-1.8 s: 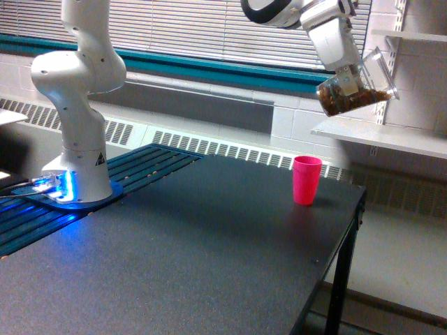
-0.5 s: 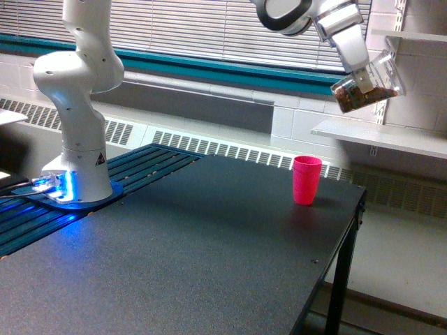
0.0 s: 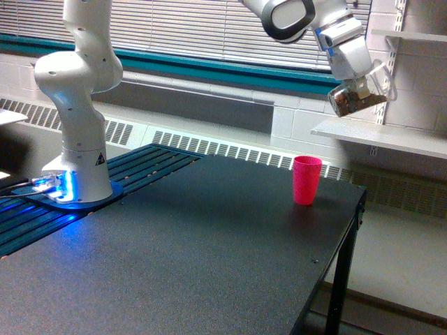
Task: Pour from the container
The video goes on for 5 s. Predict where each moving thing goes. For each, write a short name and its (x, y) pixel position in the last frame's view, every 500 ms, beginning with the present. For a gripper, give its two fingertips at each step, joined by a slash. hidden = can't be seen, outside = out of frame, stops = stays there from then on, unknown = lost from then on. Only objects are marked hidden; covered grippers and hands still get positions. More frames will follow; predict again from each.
clear plastic container: (362, 89) (344, 94) (325, 100) (315, 110) (305, 119) (290, 131) (286, 134) (284, 135) (287, 132) (292, 132) (293, 135)
gripper: (361, 98)/(360, 98) (343, 100)/(342, 100) (323, 105)/(322, 105) (313, 115)/(311, 115) (303, 124)/(301, 124) (289, 135)/(287, 134) (280, 143)/(278, 143) (281, 140)/(279, 139) (282, 138)/(281, 138) (292, 135)/(290, 135) (289, 142)/(288, 142)

